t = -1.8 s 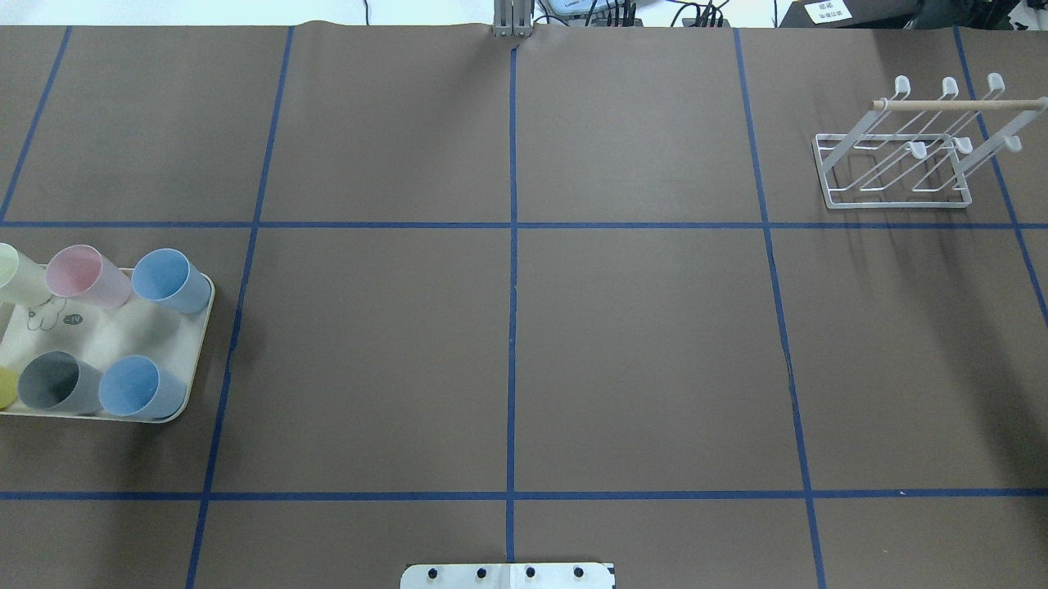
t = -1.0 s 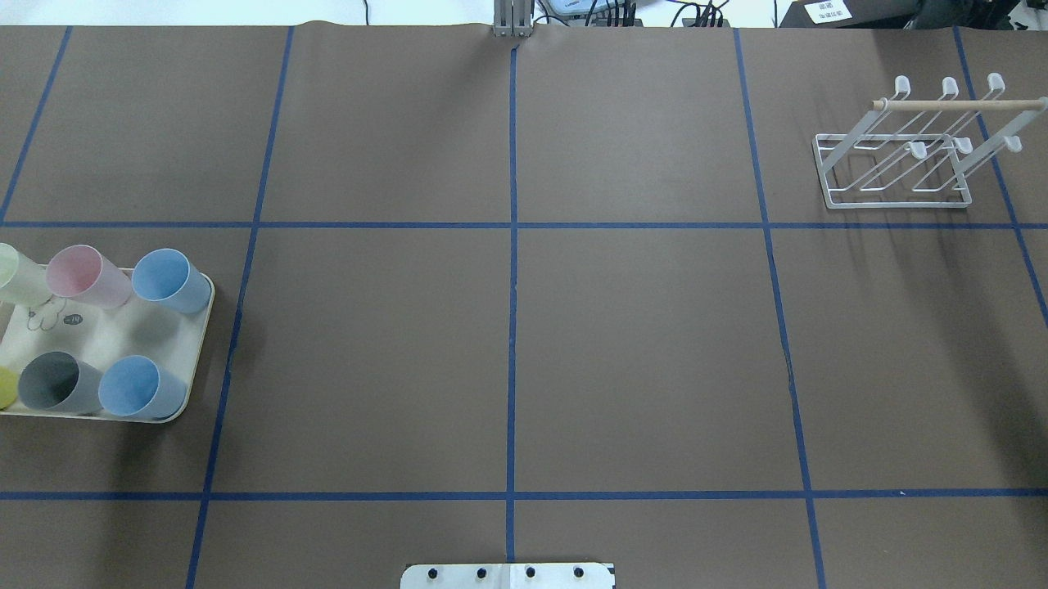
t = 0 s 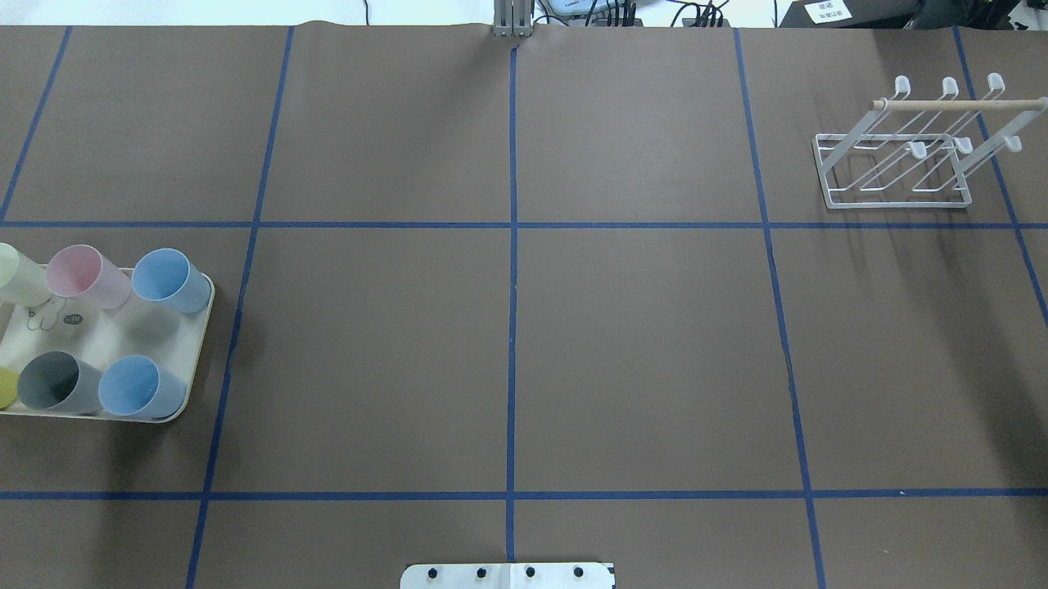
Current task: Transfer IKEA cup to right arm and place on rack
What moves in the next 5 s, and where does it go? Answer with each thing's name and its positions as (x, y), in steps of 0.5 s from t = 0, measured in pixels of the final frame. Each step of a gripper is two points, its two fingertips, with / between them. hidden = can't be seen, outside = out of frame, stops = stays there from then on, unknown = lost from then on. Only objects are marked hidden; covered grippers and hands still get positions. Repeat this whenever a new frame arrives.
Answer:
yellow cup: (2, 388) (2, 388) (1, 386) hidden hidden (152, 169) (345, 143) (448, 143) (465, 147) (474, 158) (498, 176)
robot's left gripper: outside outside outside outside outside (113, 169)/(114, 168) (342, 174)/(343, 173) (440, 175)/(440, 173) (453, 171)/(453, 168) (469, 195)/(469, 192) (500, 218)/(500, 215)
robot's right gripper: outside outside outside outside (1007, 242)/outside (835, 226)/(879, 232) (701, 203)/(742, 222) (586, 187)/(616, 233) (545, 149)/(555, 223) (544, 131)/(543, 214) (542, 135)/(539, 218)

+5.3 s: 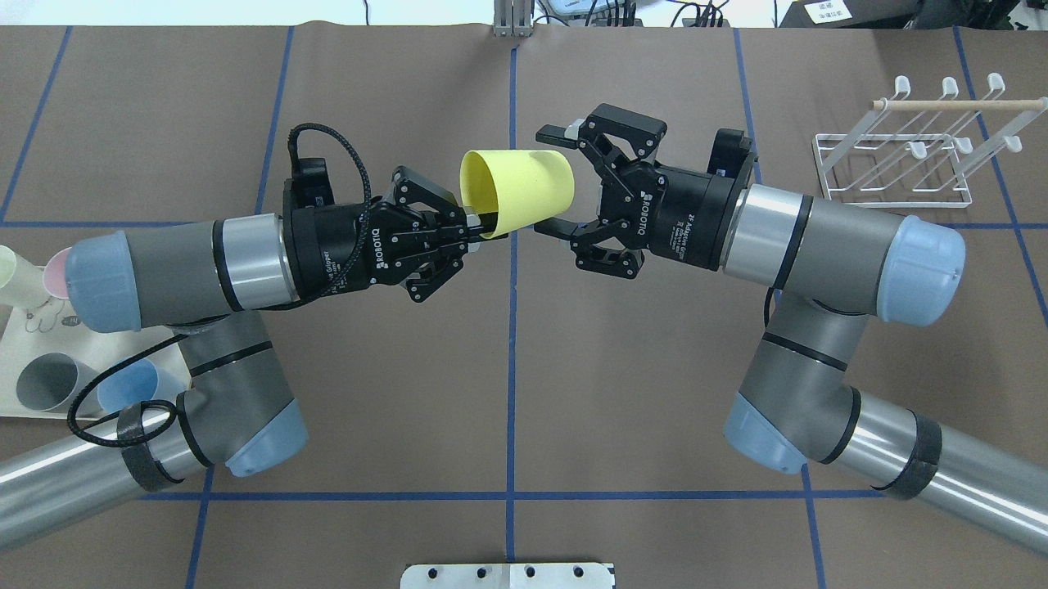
yellow cup: (518, 190) (521, 190) (541, 186) (590, 175) (639, 163) (692, 154) (736, 156) (748, 161) (748, 162) (759, 154) (788, 133)
robot's left gripper: (508, 225)/(508, 223) (511, 231)/(511, 229) (515, 224)/(515, 215) (485, 232)/(481, 168) (375, 164)/(374, 96) (182, 95)/(215, 65) outside/(29, 148) outside outside outside outside
robot's right gripper: (540, 138)/(537, 219) (538, 138)/(536, 214) (536, 150)/(533, 213) (545, 146)/(541, 206) (629, 123)/(628, 172) (689, 116)/(704, 147) (735, 127)/(759, 146) (741, 134)/(766, 151) (741, 134)/(766, 151) (743, 136)/(768, 153) (782, 105)/(807, 122)

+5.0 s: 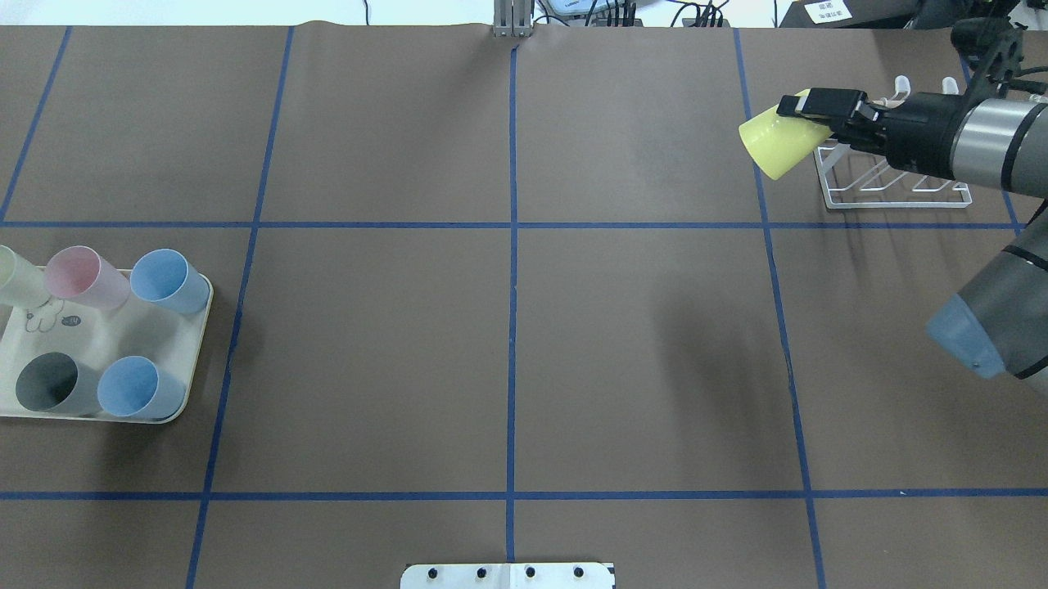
yellow cup: (786, 134) (885, 80) (932, 107) (950, 129) (940, 144) (923, 156) (901, 167) stops
white cup: (13, 278) (18, 274) (8, 222) (3, 178) (4, 136) (67, 70) (224, 48) (376, 63) (490, 72) (536, 90) (550, 103)
robot's left gripper: outside outside/(1, 278) outside outside outside (16, 67)/(17, 66) (196, 70)/(197, 68) (347, 90)/(348, 89) (480, 112)/(481, 109) (522, 129)/(522, 126) (538, 143)/(538, 141)
robot's right gripper: (780, 106)/(805, 123) (878, 49)/(913, 59) (928, 91)/(967, 92) (938, 109)/(979, 108) (919, 125)/(960, 123) (901, 136)/(953, 132) (883, 114)/(939, 114) (841, 81)/(878, 112) (759, 76)/(763, 143) (680, 45)/(661, 138) (631, 49)/(605, 145)

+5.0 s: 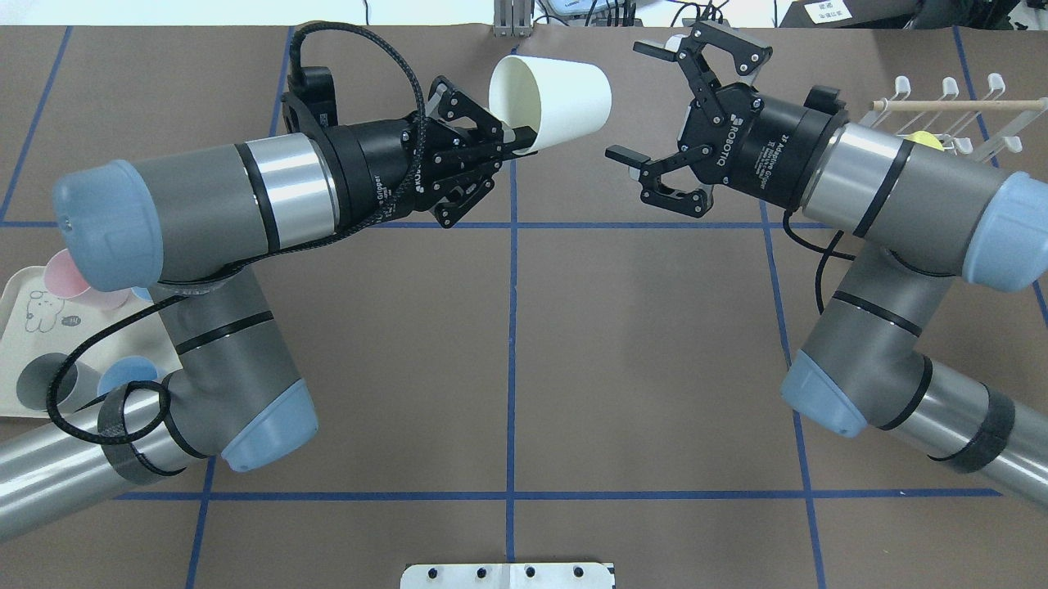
white cup: (550, 103) (565, 112) (575, 113) (576, 108) (611, 124) (672, 139) (766, 152) (802, 144) (839, 136) (886, 126) (941, 116)
robot's left gripper: (537, 143)/(538, 140) (550, 148)/(551, 146) (561, 153)/(561, 150) (557, 167)/(565, 133) (457, 193)/(486, 132) (268, 162)/(316, 129) (76, 175)/(139, 174) (20, 229)/(84, 234) (8, 268)/(68, 270) (37, 278)/(75, 279) (78, 278)/(80, 278)
robot's right gripper: (631, 49)/(605, 145) (610, 54)/(583, 150) (599, 66)/(573, 158) (594, 67)/(574, 137) (622, 81)/(610, 144) (690, 111)/(693, 156) (769, 127)/(782, 155) (814, 125)/(834, 144) (829, 117)/(851, 134) (858, 112)/(883, 127) (923, 98)/(956, 107)

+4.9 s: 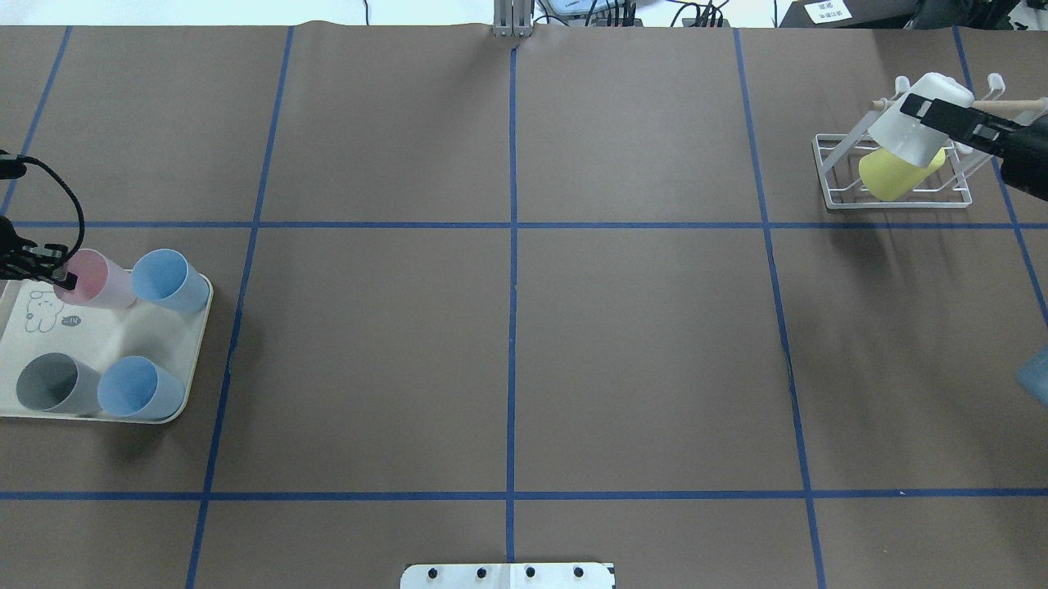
white cup: (920, 119) (991, 108) (1019, 110) (1025, 114) (1012, 120) (1000, 122) (993, 114) (977, 120) (968, 126) stops
pink cup: (97, 280) (102, 255) (83, 219) (80, 208) (86, 198) (91, 190) stops
robot's left gripper: (69, 282)/(76, 282) (81, 258)/(82, 258) (55, 221)/(57, 221) (52, 211)/(54, 211) (55, 205)/(57, 205) (62, 194)/(64, 193) stops
robot's right gripper: (901, 102)/(931, 114) (970, 90)/(1008, 97) (999, 93)/(1041, 99) (999, 102)/(1042, 108) (983, 114)/(1026, 119) (976, 108)/(1018, 111) (970, 99)/(1012, 102) (954, 105)/(995, 108) (944, 112)/(985, 115) stops

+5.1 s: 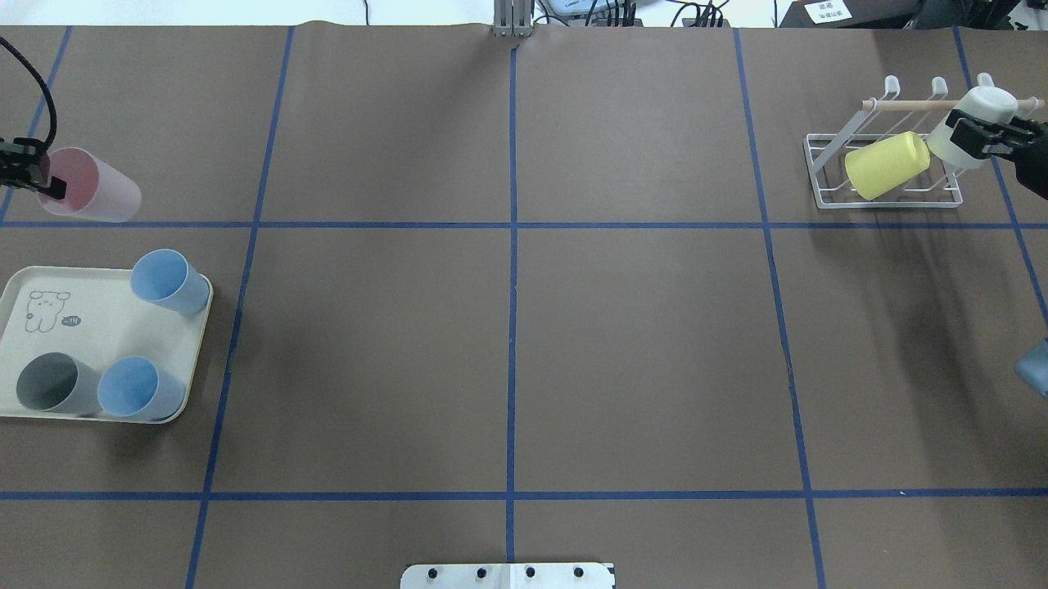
white cup: (973, 129) (958, 146) (940, 162) stops
pink cup: (92, 185) (95, 182) (137, 149) (248, 67) (353, 9) (444, 0) (501, 7) (521, 25) (534, 41) (542, 49) (547, 56)
robot's left gripper: (61, 190)/(63, 190) (63, 189)/(65, 189) (97, 162)/(99, 162) (209, 79)/(211, 78) (341, 17)/(342, 15) (449, 15)/(449, 12) (495, 39)/(495, 36) (512, 68)/(513, 65) (528, 89)/(528, 86) (536, 96)/(536, 93) (542, 106)/(543, 103)
robot's right gripper: (948, 115)/(990, 116) (946, 114)/(1003, 115) (936, 100)/(991, 104) (905, 72)/(938, 97) (808, 44)/(815, 97) (689, 36)/(681, 112) (616, 33)/(595, 124) (600, 22)/(567, 117) (599, 11)/(563, 108) stops

